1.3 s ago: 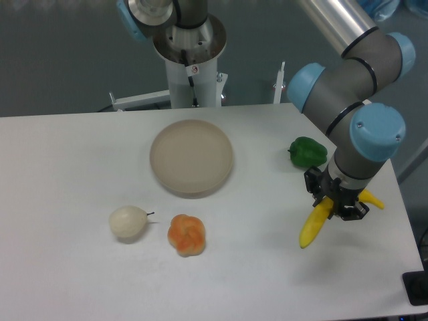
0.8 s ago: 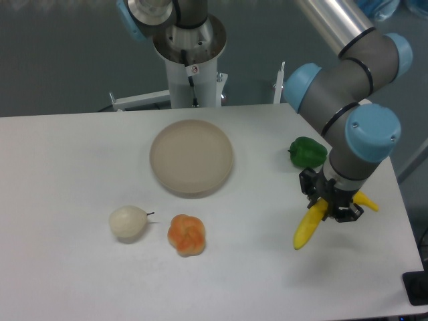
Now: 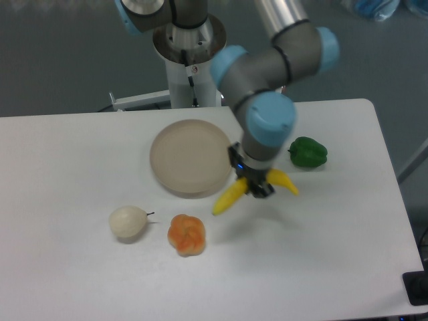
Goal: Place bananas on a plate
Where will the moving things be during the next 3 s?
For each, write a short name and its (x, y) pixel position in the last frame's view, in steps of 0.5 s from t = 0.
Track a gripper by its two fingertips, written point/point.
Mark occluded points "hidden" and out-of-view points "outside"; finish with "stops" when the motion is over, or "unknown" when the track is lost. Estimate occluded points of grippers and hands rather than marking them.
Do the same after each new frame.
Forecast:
yellow banana: (253, 187) (212, 155) (203, 155) (195, 154) stops
gripper: (237, 179)/(236, 178) (205, 151)/(204, 149) (200, 146)/(196, 137) (204, 159)/(191, 131) (260, 174)/(239, 148) (317, 202)/(288, 177) (342, 224)/(311, 197)

